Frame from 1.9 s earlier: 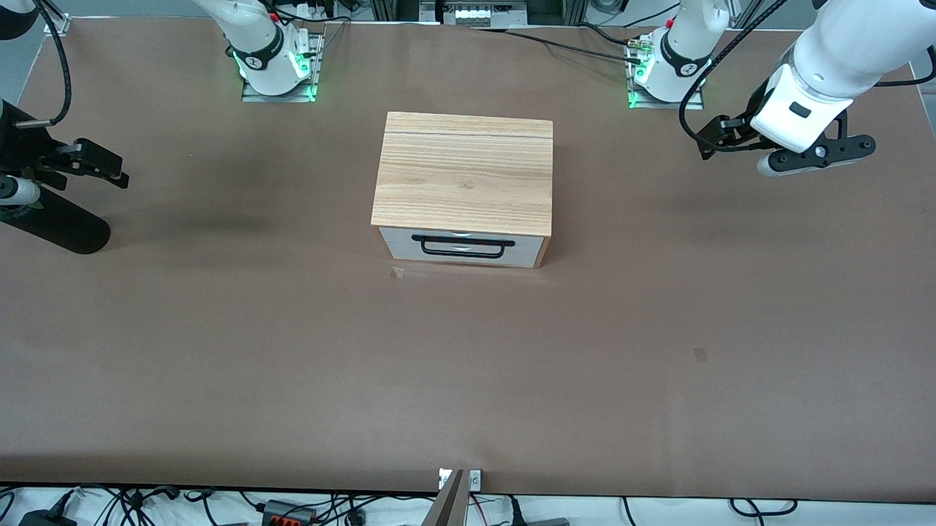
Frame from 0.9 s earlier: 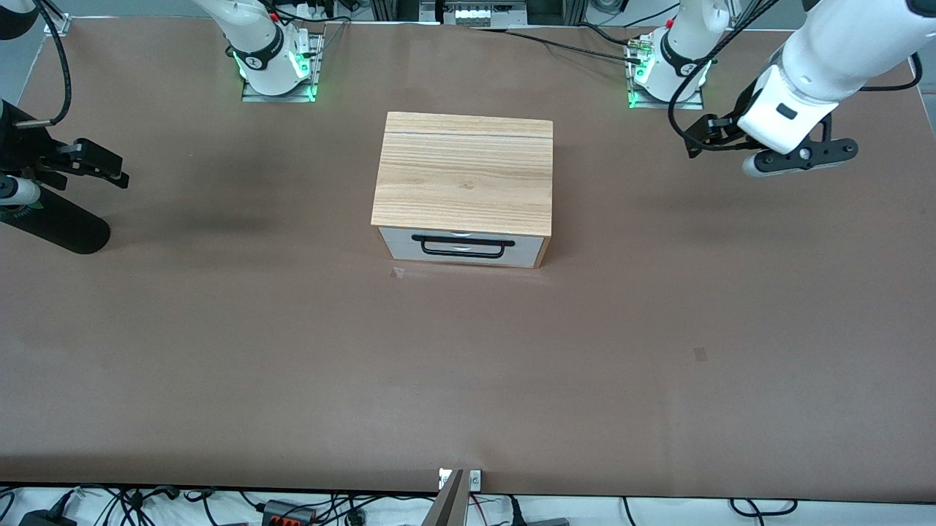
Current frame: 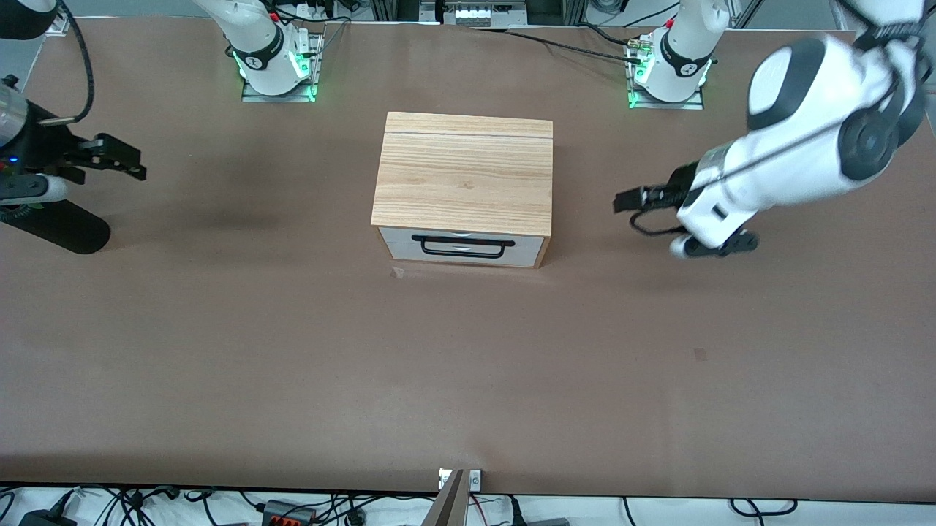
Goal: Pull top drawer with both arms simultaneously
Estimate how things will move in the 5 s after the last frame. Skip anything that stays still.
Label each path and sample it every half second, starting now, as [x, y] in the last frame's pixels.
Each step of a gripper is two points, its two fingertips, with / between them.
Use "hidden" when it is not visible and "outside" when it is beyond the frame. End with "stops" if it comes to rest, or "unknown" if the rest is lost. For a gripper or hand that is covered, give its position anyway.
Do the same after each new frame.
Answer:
robot's left gripper: [616, 206]/[660, 203] [576, 244]/[614, 244] [553, 257]/[580, 265] [552, 272]/[569, 288] [539, 284]/[545, 305] [523, 278]/[523, 294] [514, 262]/[511, 274] [503, 253]/[500, 263] [495, 251]/[494, 255] stops
robot's right gripper: [86, 179]/[142, 175] [141, 179]/[195, 169] [194, 186]/[238, 174] [285, 213]/[311, 198] [369, 251]/[384, 233] [417, 272]/[423, 251] [429, 265]/[433, 252] [438, 256]/[440, 249] stops

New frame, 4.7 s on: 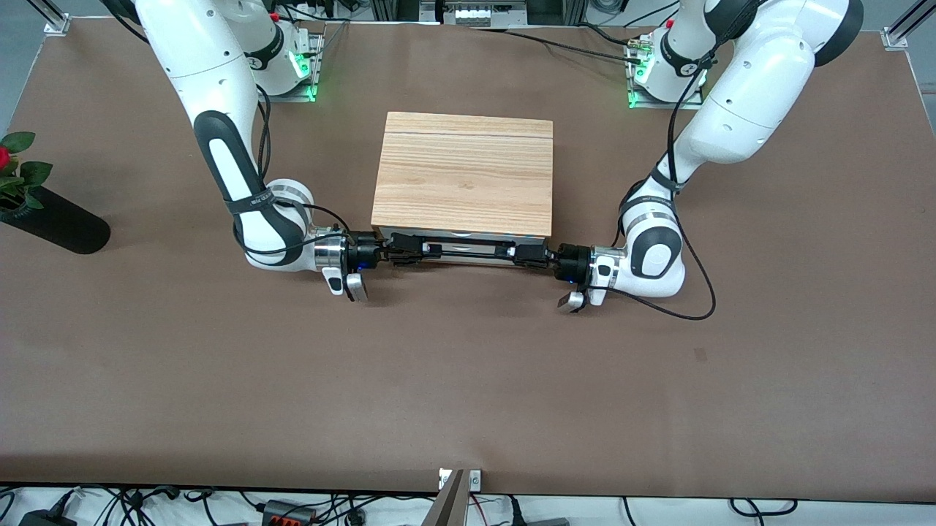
robot's left gripper: [494, 251]/[494, 253] [494, 252]/[494, 254] [500, 263]/[499, 264] [502, 273]/[502, 274] [503, 285]/[502, 286] [499, 285]/[499, 286] [494, 278]/[493, 282] [500, 282]/[497, 289] [512, 283]/[517, 291] [554, 274]/[571, 291] [612, 244]/[637, 268]
robot's right gripper: [441, 252]/[441, 249] [441, 254]/[442, 251] [446, 267]/[447, 264] [448, 278]/[449, 275] [448, 290]/[449, 287] [449, 310]/[453, 300] [443, 315]/[449, 299] [428, 310]/[440, 295] [386, 303]/[411, 286] [302, 288]/[339, 263] [177, 228]/[226, 205]

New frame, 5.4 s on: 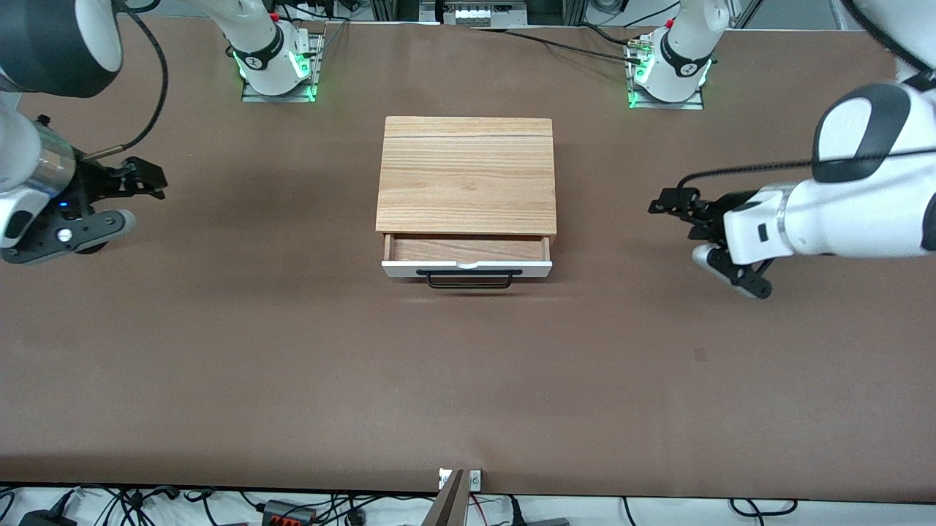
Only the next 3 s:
robot's left gripper: [651, 208]/[687, 233] [694, 185]/[741, 204] [739, 178]/[792, 183] [711, 175]/[765, 173] [700, 160]/[753, 158] [705, 159]/[757, 158] [708, 165]/[761, 164]
robot's right gripper: [98, 213]/[159, 193] [78, 210]/[140, 194] [77, 192]/[136, 185] [80, 184]/[138, 181] [82, 179]/[138, 180] [91, 189]/[146, 191] [91, 189]/[145, 192]

